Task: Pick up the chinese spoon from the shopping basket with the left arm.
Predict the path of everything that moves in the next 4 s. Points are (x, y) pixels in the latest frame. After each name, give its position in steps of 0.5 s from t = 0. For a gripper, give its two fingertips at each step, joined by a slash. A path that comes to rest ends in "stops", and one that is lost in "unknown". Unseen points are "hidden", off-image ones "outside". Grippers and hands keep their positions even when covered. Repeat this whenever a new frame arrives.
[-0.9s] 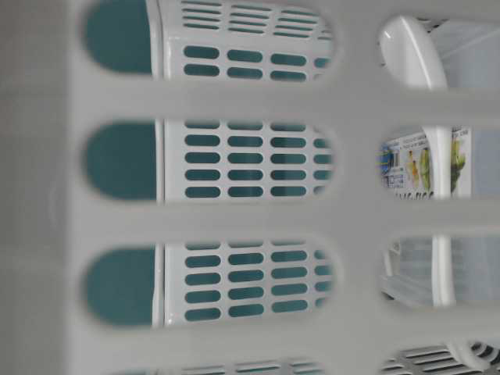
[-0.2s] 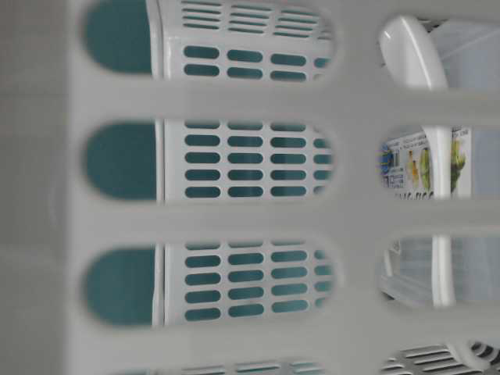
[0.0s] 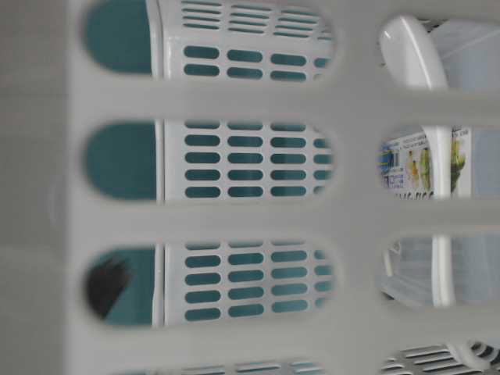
white chinese spoon: (436, 170) (436, 170) (438, 170) (433, 170) (212, 152) hidden hidden hidden hidden
black robot gripper: (116, 256)/(129, 272) (319, 190)/(307, 234) (449, 175)/(435, 219) (467, 171)/(463, 186) (239, 141)/(236, 151) outside outside outside outside

